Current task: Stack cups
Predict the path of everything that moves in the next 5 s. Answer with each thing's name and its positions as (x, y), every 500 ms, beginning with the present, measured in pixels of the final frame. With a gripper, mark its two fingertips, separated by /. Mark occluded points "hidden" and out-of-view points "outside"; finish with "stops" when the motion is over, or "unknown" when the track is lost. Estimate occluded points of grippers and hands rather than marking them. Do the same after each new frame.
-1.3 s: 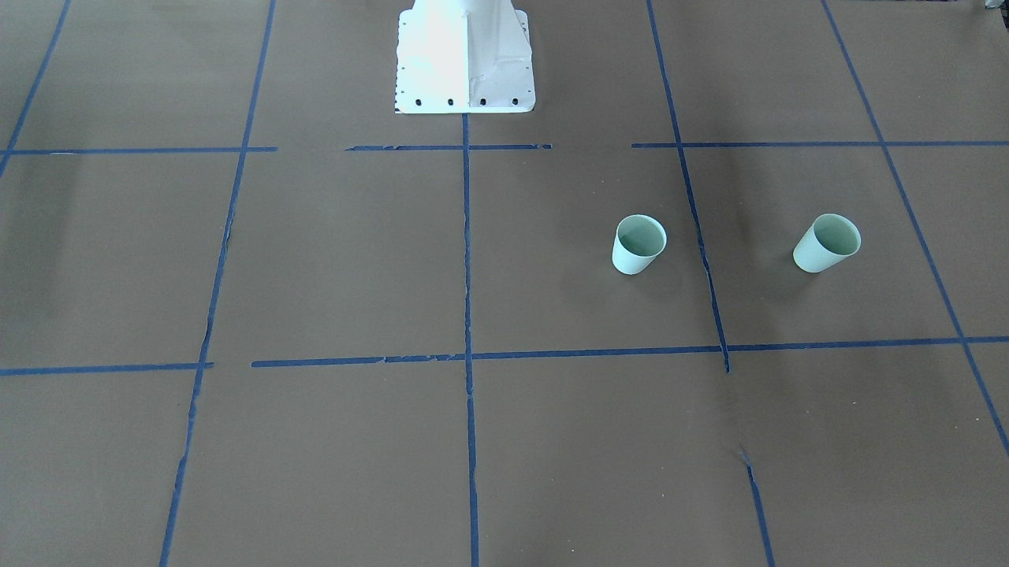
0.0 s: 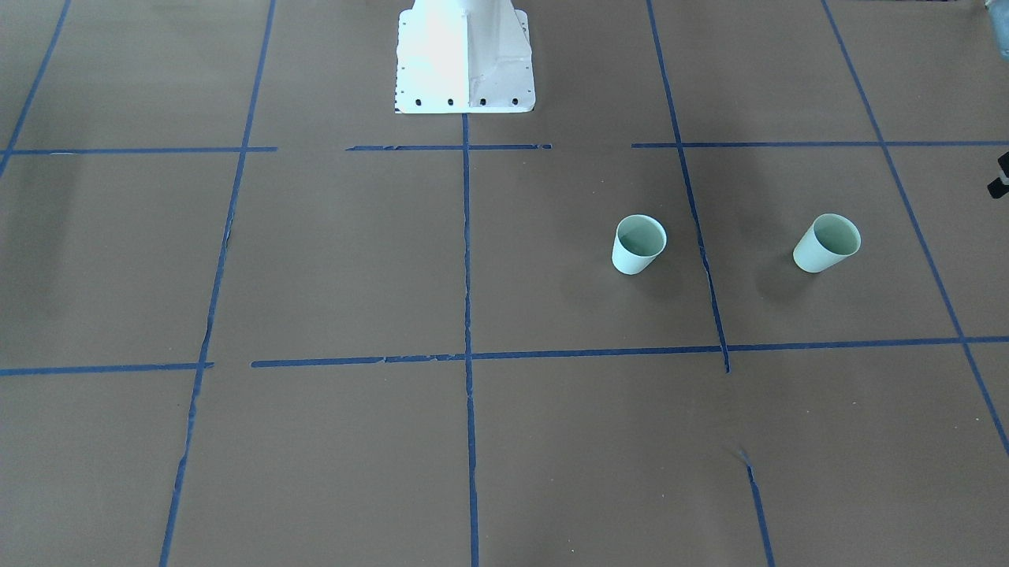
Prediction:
mint green cup: (826, 243) (826, 243) (826, 243) (826, 242) (823, 231) (821, 220) (815, 208) (781, 194) (724, 201) (674, 208) (657, 212)
robot's left gripper: outside/(990, 195) (957, 221)/(905, 224) (904, 230)/(855, 232) (880, 233)/(832, 235) (860, 238)/(828, 239) (837, 235)/(836, 235) (838, 199)/(837, 199) (799, 190)/(798, 190) (711, 201)/(710, 201) (681, 206)/(679, 207) (675, 209)/(673, 209)

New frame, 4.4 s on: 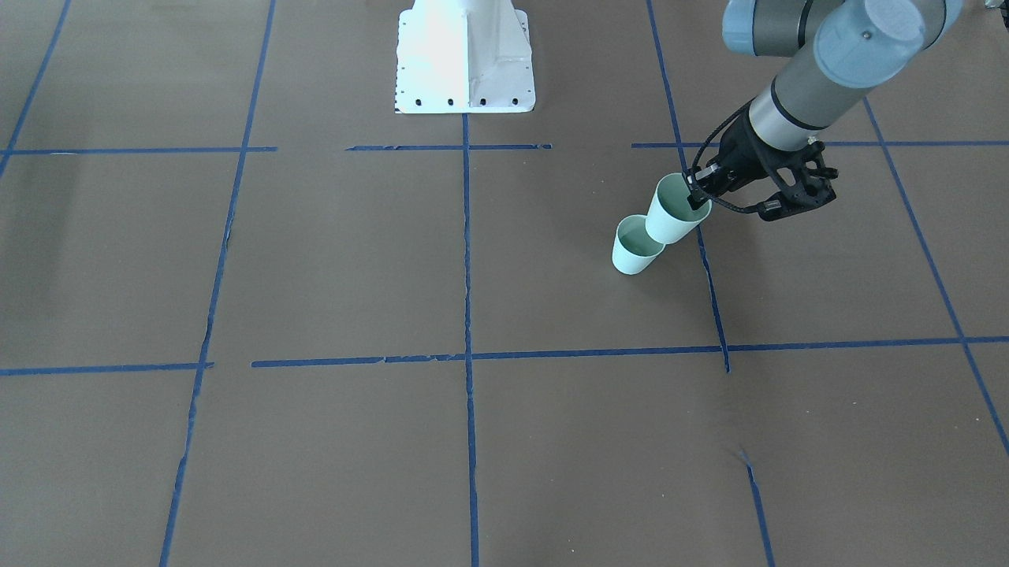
mint green cup: (676, 208) (659, 211) (651, 220) (645, 230) (640, 238) stops
robot's left gripper: (684, 206)/(682, 207) (676, 208)/(674, 208) (671, 216)/(670, 216) (672, 220)/(670, 221) (696, 215)/(659, 223) (796, 222)/(744, 235) (948, 239)/(882, 239) outside outside stops

